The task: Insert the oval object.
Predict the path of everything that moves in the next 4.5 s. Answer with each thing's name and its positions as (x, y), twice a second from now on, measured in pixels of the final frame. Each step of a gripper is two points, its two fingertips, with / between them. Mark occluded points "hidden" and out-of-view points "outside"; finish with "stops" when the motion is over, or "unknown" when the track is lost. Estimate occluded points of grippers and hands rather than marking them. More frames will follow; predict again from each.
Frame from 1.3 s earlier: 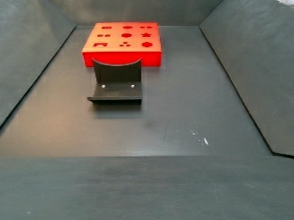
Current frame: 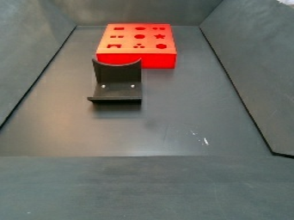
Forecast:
yellow oval peg: hidden (142, 2) (142, 6) (141, 8) (139, 9) (139, 11) (140, 13) (140, 16) (140, 19) (140, 22)
robot gripper: outside outside outside outside outside outside outside (139, 13)/(139, 10) (139, 18)/(140, 16) (140, 24)/(140, 21)

